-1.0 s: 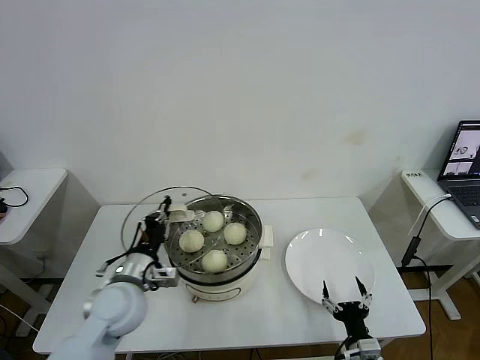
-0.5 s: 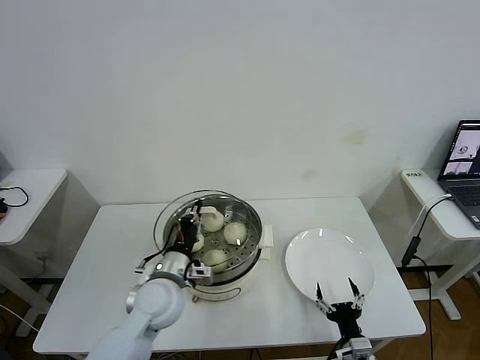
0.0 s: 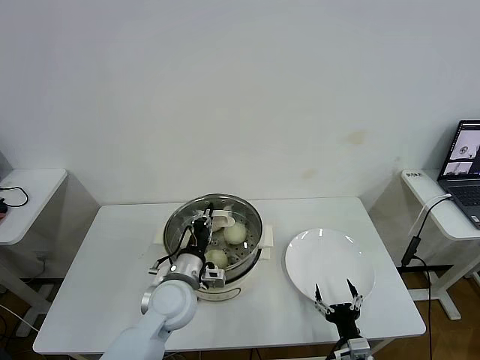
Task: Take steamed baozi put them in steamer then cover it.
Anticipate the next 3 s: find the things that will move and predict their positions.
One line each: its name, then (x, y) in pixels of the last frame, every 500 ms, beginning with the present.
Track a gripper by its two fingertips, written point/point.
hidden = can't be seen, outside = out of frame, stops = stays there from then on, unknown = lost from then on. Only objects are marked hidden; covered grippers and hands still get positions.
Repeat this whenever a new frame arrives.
robot's left gripper: (211, 203)/(212, 205) (211, 205)/(212, 207) (212, 202)/(214, 209) (203, 199)/(209, 219) (182, 222)/(202, 243) (126, 271)/(163, 280) (102, 298)/(139, 298)
robot's right gripper: (347, 280)/(317, 284) (345, 280)/(315, 284) (343, 281)/(314, 285) (344, 283)/(315, 287) (348, 285)/(318, 291) (354, 287)/(324, 294) (353, 294)/(322, 302)

